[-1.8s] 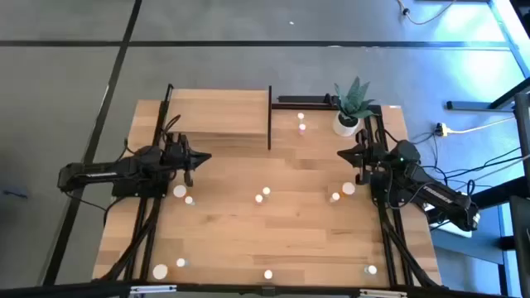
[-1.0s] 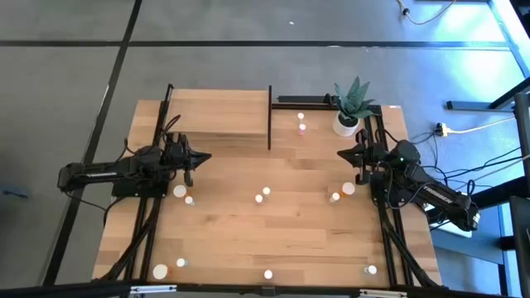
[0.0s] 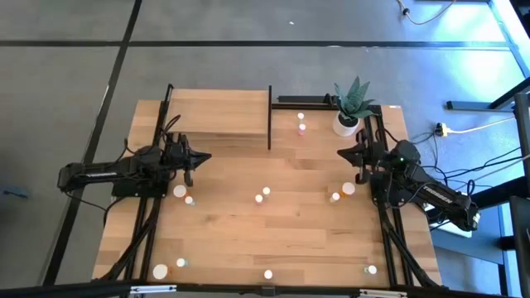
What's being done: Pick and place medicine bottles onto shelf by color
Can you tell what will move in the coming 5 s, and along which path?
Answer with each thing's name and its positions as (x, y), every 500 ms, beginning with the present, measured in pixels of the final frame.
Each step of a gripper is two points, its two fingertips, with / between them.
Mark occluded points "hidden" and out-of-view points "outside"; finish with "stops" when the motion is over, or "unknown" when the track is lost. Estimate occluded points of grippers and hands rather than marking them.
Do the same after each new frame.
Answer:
robot's left gripper: (212, 156)/(212, 156) (212, 156)/(212, 156) (212, 156)/(212, 156) (212, 156)/(212, 156) (211, 154)/(211, 154) (203, 145)/(203, 145) (217, 147)/(217, 147) (219, 158)/(219, 158) (215, 162)/(215, 162) stops
robot's right gripper: (337, 152)/(337, 151) (343, 144)/(343, 143) (344, 134)/(344, 134) (334, 130)/(334, 130) (326, 124)/(326, 124) (321, 135)/(321, 135) (316, 148)/(316, 148) (308, 153)/(308, 151) (300, 158)/(300, 145) (291, 175)/(288, 159) (284, 181)/(279, 166)

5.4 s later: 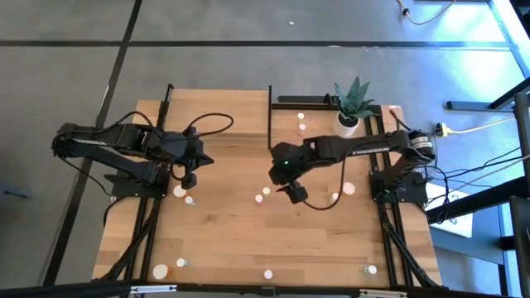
small yellow bottle with white cap: (266, 192) (266, 192) hidden hidden hidden hidden hidden (259, 192) (253, 183) (245, 164) (246, 127)
robot's right gripper: (275, 191)/(269, 177) (268, 197)/(262, 184) (268, 198)/(263, 185) (268, 198)/(263, 186) (268, 199)/(262, 187) (267, 197)/(263, 189) (265, 196)/(262, 190) (260, 194)/(259, 188) (250, 182)/(250, 176) (243, 164)/(243, 157) (243, 122)/(245, 116)

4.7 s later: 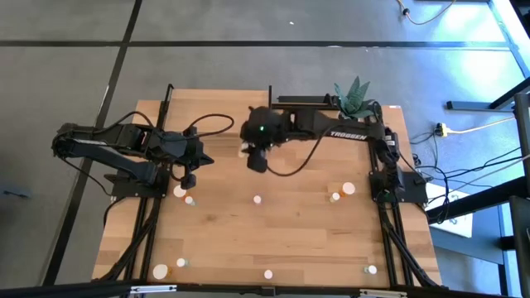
small yellow bottle with white cap: (243, 151) (248, 112) hidden hidden hidden hidden hidden hidden hidden hidden hidden
robot's left gripper: (213, 162)/(213, 162) (214, 159)/(214, 159) (214, 154)/(214, 154) (214, 154)/(214, 154) (215, 154)/(215, 154) (215, 154)/(215, 154) (215, 154)/(215, 154) (215, 154)/(215, 154) (215, 154)/(215, 154) (215, 146)/(215, 146) (215, 146)/(215, 146)
robot's right gripper: (242, 149)/(243, 142) (248, 109)/(251, 103) (255, 99)/(258, 94) (258, 101)/(261, 96) stops

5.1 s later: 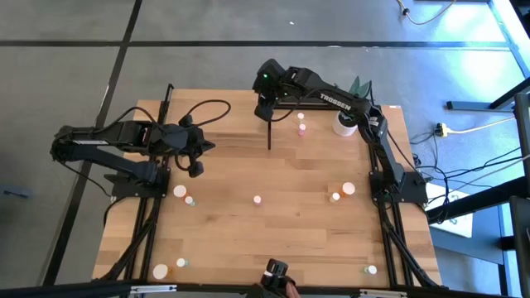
robot's left gripper: (215, 146)/(215, 146) (215, 146)/(215, 146) (215, 146)/(215, 146) (215, 146)/(215, 146) (210, 152)/(210, 152) (195, 176)/(195, 176) (185, 194)/(185, 194) (181, 198)/(181, 198) (181, 198)/(181, 198) (184, 195)/(184, 195) (187, 191)/(186, 201)
robot's right gripper: (259, 102)/(262, 96) (259, 102)/(262, 95) (259, 103)/(263, 95) (259, 99)/(262, 91) (258, 108)/(260, 100) (265, 156)/(262, 146) (267, 172)/(263, 162) stops

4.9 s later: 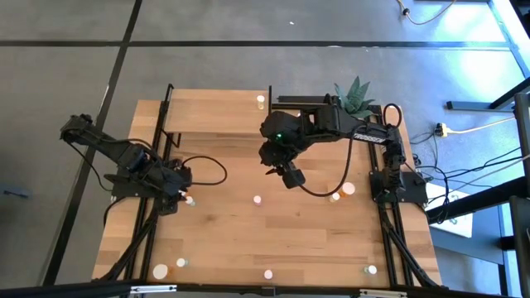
small light blue bottle with white cap: (190, 201) (190, 201) (190, 201) (190, 201) (190, 201) (190, 201) (190, 201) (191, 200) (195, 199) (194, 190) (198, 168)
robot's left gripper: (187, 192)/(186, 200) (189, 195)/(188, 208) (190, 196)/(189, 208) (189, 193)/(189, 206) (189, 193)/(189, 205) (191, 194)/(190, 205) (190, 196)/(191, 203) (191, 196)/(191, 201) (195, 197)/(195, 202) (193, 188)/(194, 193) (197, 165)/(198, 170)
robot's right gripper: (267, 174)/(262, 164) (265, 174)/(260, 164) (261, 173)/(257, 163) (261, 173)/(257, 163) (261, 173)/(257, 163) (261, 173)/(257, 163) (261, 173)/(257, 163) (261, 173)/(257, 163) (261, 173)/(257, 163) (258, 172)/(253, 162) (251, 145)/(251, 133)

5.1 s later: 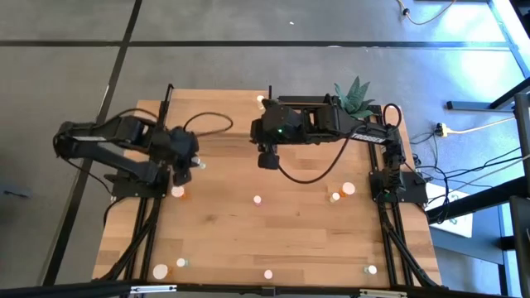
small light blue bottle with white cap: (199, 163) (213, 132) (219, 111) (223, 108) (227, 105) (231, 102) stops
robot's left gripper: (198, 159)/(199, 164) (211, 129)/(212, 135) (218, 115)/(219, 120) (220, 106)/(221, 111) (225, 103)/(226, 108) (232, 99)/(232, 103) (236, 98)/(236, 102) stops

